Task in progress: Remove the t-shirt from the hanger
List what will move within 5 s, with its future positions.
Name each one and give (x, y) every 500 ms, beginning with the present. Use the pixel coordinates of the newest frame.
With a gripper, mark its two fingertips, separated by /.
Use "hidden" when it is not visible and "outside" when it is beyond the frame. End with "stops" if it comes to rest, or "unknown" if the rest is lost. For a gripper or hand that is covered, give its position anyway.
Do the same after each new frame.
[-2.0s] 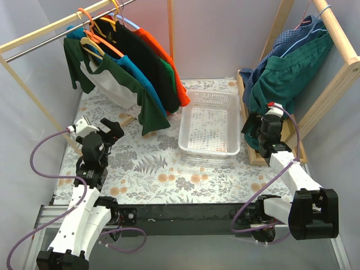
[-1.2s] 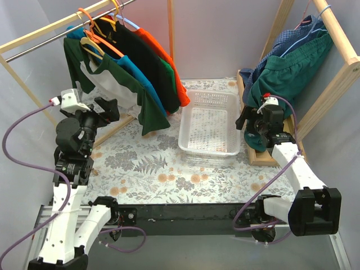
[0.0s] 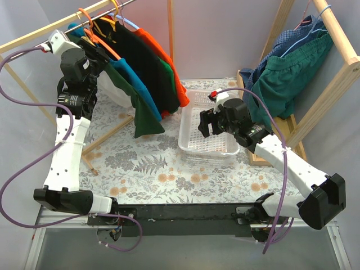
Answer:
green and white t-shirt: (124, 94) (110, 107) (121, 106) (114, 102) (103, 108) (107, 116) (114, 131) (138, 138) (154, 156) (151, 167) (153, 167)
yellow hanger: (93, 49) (83, 45) (82, 44) (77, 43) (66, 52) (80, 67) (108, 83) (136, 95) (159, 121) (163, 141) (164, 141)
blue t-shirt: (127, 79) (122, 87) (121, 82) (121, 85) (120, 86) (128, 83) (128, 77) (118, 71) (123, 77) stops
orange hanger: (100, 39) (92, 42) (94, 36) (94, 39) (96, 39) (103, 37) (110, 33) (110, 33) (109, 36) stops
robot's left gripper: (92, 57)/(100, 49) (87, 59)/(90, 56) (85, 53)/(87, 51) (83, 50)/(85, 48) (64, 58)/(67, 56) (81, 77)/(83, 76) (101, 94)/(103, 95) (129, 93)/(130, 95) (149, 126)/(150, 127) (151, 140)/(152, 141) (153, 141)/(153, 143)
robot's right gripper: (199, 127)/(213, 120) (198, 127)/(212, 121) (198, 126)/(212, 121) (199, 126)/(213, 120) (198, 126)/(213, 120) (197, 123)/(214, 117) (200, 114)/(218, 107) (215, 102)/(235, 94) (203, 110)/(216, 92) (185, 141)/(185, 120) (170, 148)/(168, 129)

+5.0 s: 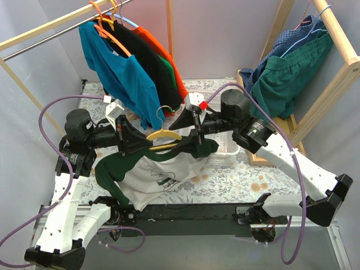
green and white t-shirt: (153, 167) (156, 166) (163, 162) (171, 159) (172, 159) (173, 160) (175, 157) (178, 158) (181, 161) (183, 165) (185, 168)
yellow hanger: (164, 141) (165, 138) (171, 134) (179, 130) (181, 132) (187, 136) (197, 135) (202, 135) (202, 135) (192, 142) (182, 148)
robot's left gripper: (153, 141)/(153, 143) (152, 143)/(152, 146) (128, 123)/(139, 128) (128, 134)/(136, 134) (128, 133)/(131, 132) (110, 124)/(111, 124) (107, 120)/(108, 120) (109, 121)/(109, 120) (118, 130)/(119, 130) (110, 124)/(122, 119) (147, 138)/(155, 147)
robot's right gripper: (170, 148)/(168, 129) (160, 143)/(160, 143) (178, 132)/(178, 132) (183, 128)/(183, 128) (184, 129)/(184, 129) (193, 141)/(193, 141) (209, 140)/(209, 140) (218, 140)/(218, 140) (222, 138)/(222, 138) (195, 148)/(195, 148) (188, 156)/(188, 156)

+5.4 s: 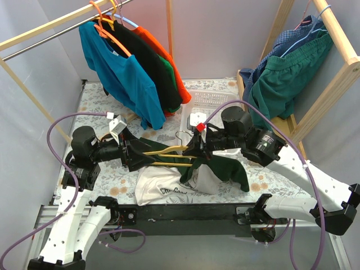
yellow hanger: (173, 154) (170, 156) (166, 152) (154, 142) (138, 131) (106, 111) (69, 95) (60, 80) (57, 76) (55, 74) (56, 71)
robot's left gripper: (151, 148)/(155, 159) (153, 155)/(154, 156) (151, 152)/(151, 153) (141, 149)/(142, 150) (126, 142)/(128, 143) (89, 137)/(91, 138) (60, 125)/(62, 125) (63, 96)/(65, 95) (62, 81)/(63, 80) (62, 88)/(64, 87) (67, 88)/(68, 87)
robot's right gripper: (181, 152)/(181, 152) (177, 150)/(177, 150) (179, 151)/(180, 142) (194, 143)/(201, 132) (207, 141)/(216, 132) (202, 143)/(211, 135) (199, 145)/(208, 137) (198, 146)/(207, 137) stops

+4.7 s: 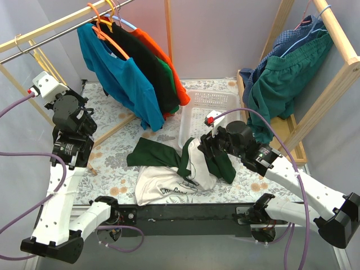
green and white t-shirt: (180, 170) (180, 170) (180, 170) (179, 170) (177, 170) (176, 169) (171, 169) (170, 169) (180, 162) (190, 135) (210, 102)
yellow hanger: (55, 73) (59, 67) (65, 63) (67, 65) (67, 69) (66, 72) stops
robot's left gripper: (62, 90)/(64, 89) (73, 84)/(75, 83) (77, 81)/(79, 80) (69, 89)/(88, 78) (74, 92)/(100, 88) (122, 130)/(140, 129) (124, 135)/(142, 134) (123, 136)/(141, 134) (121, 136)/(140, 134) stops
robot's right gripper: (198, 147)/(206, 138) (197, 147)/(206, 139) (197, 147)/(206, 139) (198, 148)/(207, 140) (195, 158)/(204, 146) (188, 186)/(197, 173) (179, 187)/(188, 175) (182, 176)/(182, 176) (186, 159)/(186, 159) (194, 110)/(194, 110) (219, 62)/(219, 62)

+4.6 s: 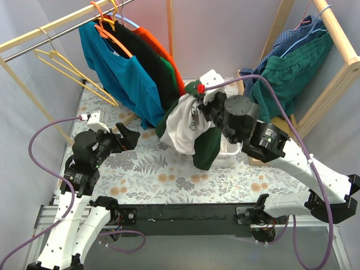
green and white t-shirt: (191, 125) (215, 96) (212, 109) (209, 118) stops
orange hanger: (109, 37) (110, 37) (110, 37) (109, 37) (109, 37) (109, 37) (109, 37) (105, 38) (102, 39) (101, 37) (101, 35)
robot's left gripper: (121, 135)/(139, 132) (121, 134)/(139, 131) (121, 134)/(140, 131) (118, 126)/(137, 124) (114, 98)/(134, 96) (113, 107)/(133, 104) (114, 124)/(133, 121) (114, 129)/(133, 126) stops
robot's right gripper: (201, 94)/(201, 94) (222, 62)/(222, 62) (216, 95)/(216, 95) (209, 103)/(210, 103) (207, 97)/(219, 94) (178, 89)/(188, 78) (147, 86)/(155, 73) (129, 71)/(136, 59) (125, 62)/(127, 60) (123, 59)/(125, 57) (124, 57)/(125, 55)

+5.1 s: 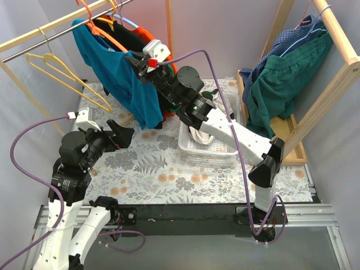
blue t-shirt: (121, 75) (140, 100) (173, 127) (176, 156) (172, 159) (172, 159) (171, 161) (155, 161) (158, 161) stops
orange hanger: (102, 33) (124, 65) (161, 100) (157, 137) (150, 142) (151, 142) (152, 142) (148, 142) (148, 146) stops
robot's left gripper: (114, 131)/(133, 128) (112, 130)/(132, 128) (115, 123)/(134, 126) (134, 118)/(148, 129) (144, 132)/(152, 141) (147, 136)/(148, 138) (147, 136)/(148, 137) (143, 137)/(144, 138) (141, 143)/(142, 144) (139, 147)/(140, 149) (137, 145)/(138, 146)
robot's right gripper: (126, 54)/(128, 52) (152, 86)/(154, 84) (200, 111)/(202, 109) (192, 146)/(193, 143) (185, 147)/(185, 144) (186, 148)/(187, 145) (187, 148)/(189, 142) (197, 148)/(208, 135) (205, 140)/(205, 140) (219, 135)/(219, 135) (212, 142)/(212, 142)

